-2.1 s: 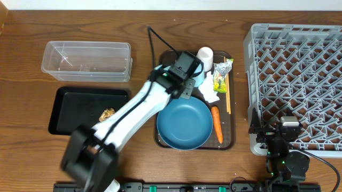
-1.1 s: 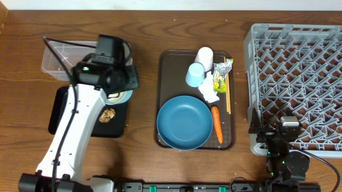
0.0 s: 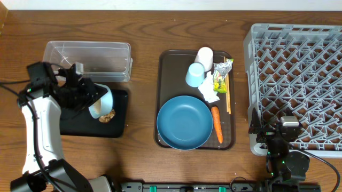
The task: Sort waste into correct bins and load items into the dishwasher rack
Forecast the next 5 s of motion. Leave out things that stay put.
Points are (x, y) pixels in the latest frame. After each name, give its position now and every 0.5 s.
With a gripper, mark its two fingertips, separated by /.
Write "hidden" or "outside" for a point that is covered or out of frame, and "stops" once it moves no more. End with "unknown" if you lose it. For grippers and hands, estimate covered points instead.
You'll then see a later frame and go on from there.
light blue bowl: (101, 101) (101, 103) (104, 98) (98, 96) (94, 94) (90, 93) (85, 94) stops
white rice: (97, 106) (96, 112) (96, 114) (94, 114) stops
robot's left gripper: (105, 91)/(106, 91) (102, 94)/(102, 94) (103, 91)/(104, 90) (97, 90)/(97, 89) (95, 88)/(95, 87) (86, 87)/(86, 87) (83, 89)/(83, 89) (82, 88)/(82, 88) stops

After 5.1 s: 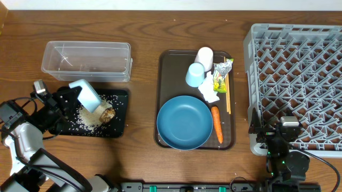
light blue bowl: (85, 95) (90, 94) (108, 95) (138, 83) (168, 71) (166, 73) (164, 75) (169, 78) (173, 81) stops
robot's left gripper: (81, 88)/(80, 88) (86, 87)/(86, 87) (109, 87)/(109, 87) (142, 84)/(143, 84) (178, 74)/(179, 74) (175, 75)/(176, 75) (177, 75)/(177, 75) (182, 81)/(182, 81) (177, 80)/(187, 81) (165, 88)/(189, 93) (187, 106)/(209, 114)

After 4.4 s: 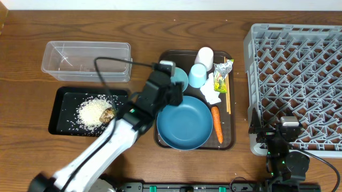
robot's left gripper: (166, 83)/(184, 85) (181, 101)/(203, 107) (195, 121)/(218, 125) (195, 107)/(223, 112) (205, 102)/(232, 111) (213, 105)/(240, 113) (215, 104)/(242, 110) (213, 105)/(238, 109) (212, 110)/(237, 113) (210, 112)/(236, 114) (213, 108)/(239, 110)

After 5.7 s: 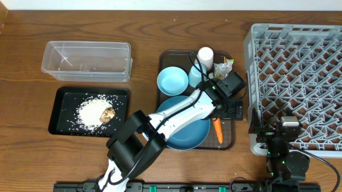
orange carrot: (217, 124) (217, 124) (217, 124) (217, 124) (217, 124) (217, 124) (217, 124) (218, 124) (219, 124) (217, 126) (224, 121)
dark blue plate: (182, 123) (179, 123) (179, 123) (178, 122) (177, 122) (177, 122) (177, 122) stops
robot's left gripper: (213, 115)/(238, 116) (209, 115)/(234, 116) (213, 120)/(239, 122) (209, 121)/(234, 121) (209, 121)/(235, 122) (209, 122)/(235, 122) (206, 123)/(231, 123) (211, 123)/(226, 123) (215, 124)/(223, 124) (214, 125)/(219, 125) (223, 118)/(229, 119)

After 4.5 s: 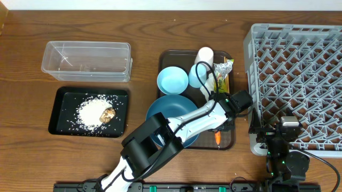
orange carrot: (217, 126) (224, 121) (201, 103) (141, 86) (96, 99) (70, 110) (75, 115) (78, 117) (82, 119) stops
robot's left gripper: (214, 125)/(219, 125) (223, 118)/(229, 119) (196, 99)/(201, 98) (135, 86)/(139, 84) (80, 95)/(84, 91) (69, 113)/(71, 109) (73, 118)/(76, 112) (73, 120)/(79, 110) (83, 115)/(92, 99) (100, 97)/(118, 81) (144, 103)/(169, 96)

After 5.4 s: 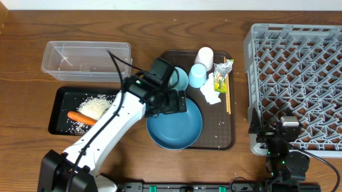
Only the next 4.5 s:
dark blue plate: (174, 122) (174, 122) (177, 122) (179, 122) (181, 123) (181, 123) (182, 123) (184, 123) (191, 123) (192, 123)
robot's left gripper: (159, 110)/(185, 107) (135, 110)/(162, 106) (133, 109)/(159, 104) (128, 108)/(155, 103) (138, 107)/(142, 106) (144, 110)/(148, 109) (150, 111)/(152, 110) (156, 112)/(157, 112) (154, 114)/(159, 113) (159, 94)/(174, 92)

